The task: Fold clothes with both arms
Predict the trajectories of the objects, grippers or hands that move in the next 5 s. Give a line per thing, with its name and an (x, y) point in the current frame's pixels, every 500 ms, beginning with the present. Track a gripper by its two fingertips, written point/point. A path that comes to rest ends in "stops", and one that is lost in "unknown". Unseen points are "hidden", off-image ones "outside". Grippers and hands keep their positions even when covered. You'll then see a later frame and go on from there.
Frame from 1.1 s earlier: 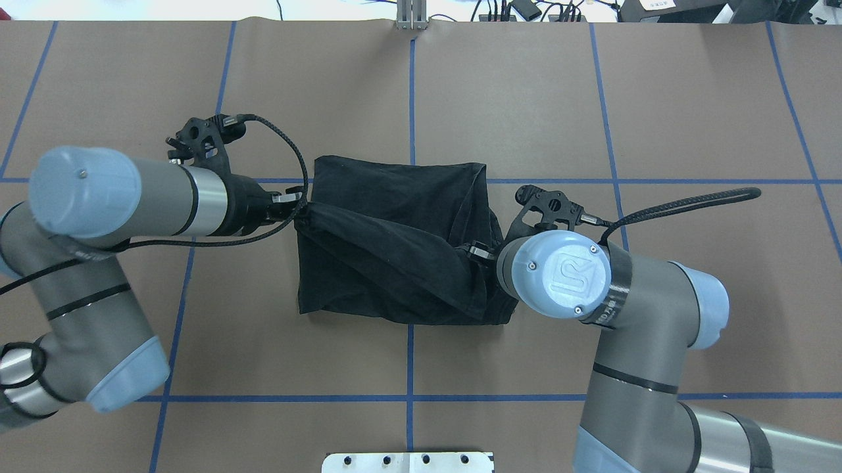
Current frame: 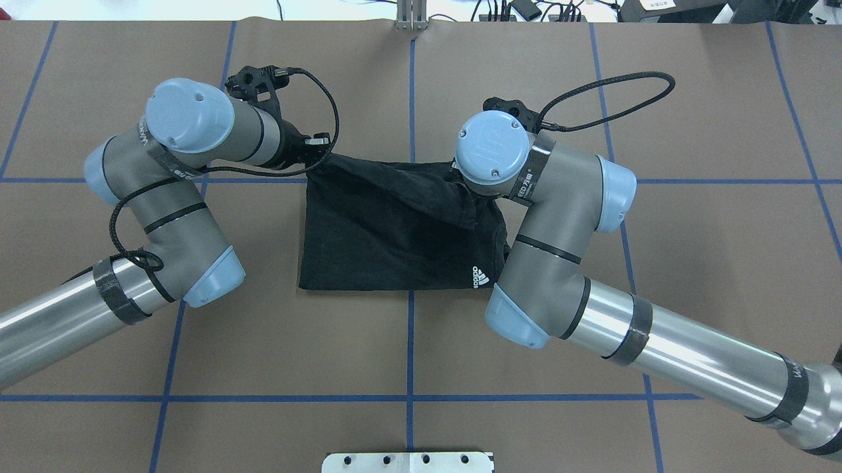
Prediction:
robot's left gripper: (318, 157)/(320, 157) (300, 149)/(332, 144) (274, 153)/(318, 150) (272, 154)/(316, 151) (268, 156)/(313, 153) (268, 158)/(313, 155) (266, 159)/(311, 157) (245, 151)/(291, 152) (149, 131)/(197, 151) (17, 115)/(65, 140) outside
robot's right gripper: (486, 187)/(490, 188) (474, 160)/(504, 171) (430, 187)/(480, 202) (414, 239)/(448, 245) (422, 234)/(422, 234) (441, 193)/(441, 193) (481, 131)/(481, 131) (497, 125)/(501, 126) (581, 143)/(623, 139) (733, 153)/(786, 136) outside

